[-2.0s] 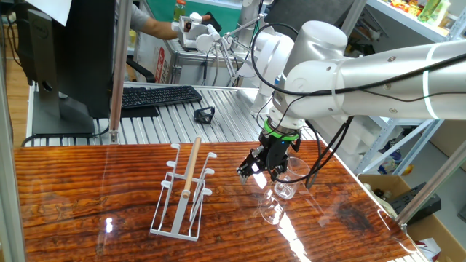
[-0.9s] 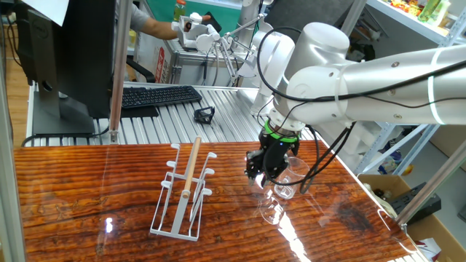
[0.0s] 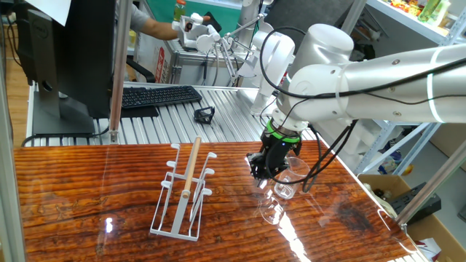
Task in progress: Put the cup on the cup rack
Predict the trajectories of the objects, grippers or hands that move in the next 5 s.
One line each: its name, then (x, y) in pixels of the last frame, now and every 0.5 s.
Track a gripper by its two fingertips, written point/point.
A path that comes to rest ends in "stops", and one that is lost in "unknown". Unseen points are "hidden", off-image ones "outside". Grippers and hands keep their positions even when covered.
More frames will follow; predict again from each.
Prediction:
gripper: (255, 186)/(255, 186) (258, 186)/(258, 186) (261, 186)/(261, 186) (265, 182)/(265, 182) (271, 173)/(271, 173) (276, 166)/(276, 166) (279, 163)/(279, 163) (283, 160)/(283, 160) (285, 169)/(285, 169) stops

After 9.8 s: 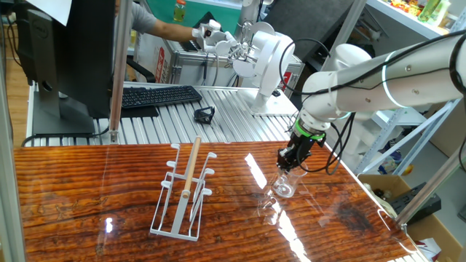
clear glass mug: (289, 179) (289, 180) (289, 180) (288, 181) (287, 181) (285, 181) (281, 180) (274, 178) (266, 182) (256, 192) (251, 198)
gripper: (279, 174)/(284, 173) (281, 173)/(282, 173) (281, 173)/(283, 173) (281, 173)/(283, 173) (282, 172)/(283, 172) (280, 171)/(281, 170) (276, 168)/(277, 168) (270, 164)/(271, 164) (261, 170)/(262, 170) (251, 180)/(251, 180) (247, 185)/(248, 185)

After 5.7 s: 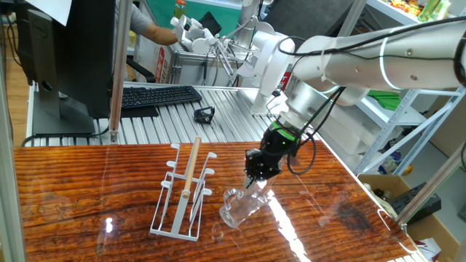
gripper: (244, 188)/(245, 188) (243, 189)/(243, 190) (244, 189)/(244, 190) (247, 188)/(248, 189) (248, 188)/(248, 189) (248, 188)/(249, 188) (246, 187)/(250, 190) (246, 189)/(250, 193) (245, 188)/(253, 193) stops

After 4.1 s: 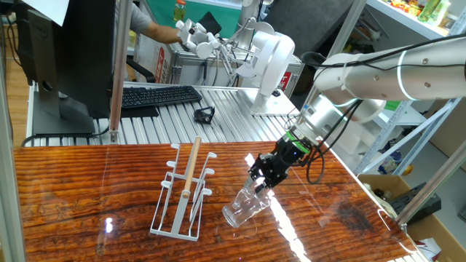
clear glass mug: (246, 205) (247, 206) (247, 206) (248, 206) (248, 207) (248, 207) (247, 206) (246, 204) (241, 199) (237, 196) (234, 193)
gripper: (245, 188)/(253, 192) (247, 187)/(255, 191) (248, 191)/(256, 194) (248, 191)/(257, 194) (249, 192)/(258, 195) (248, 189)/(260, 193) (248, 188)/(262, 192) (249, 183)/(263, 187) (249, 181)/(264, 184) (246, 182)/(260, 186) (239, 184)/(255, 190)

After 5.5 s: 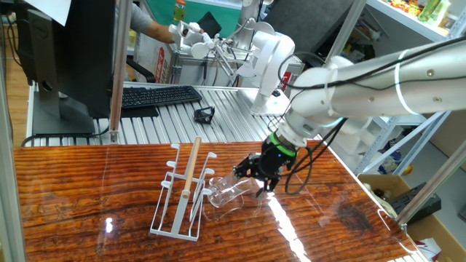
gripper: (233, 185)/(254, 195) (229, 187)/(250, 200) (225, 186)/(245, 200) (215, 178)/(240, 197) (214, 178)/(240, 195) (215, 177)/(241, 195) stops

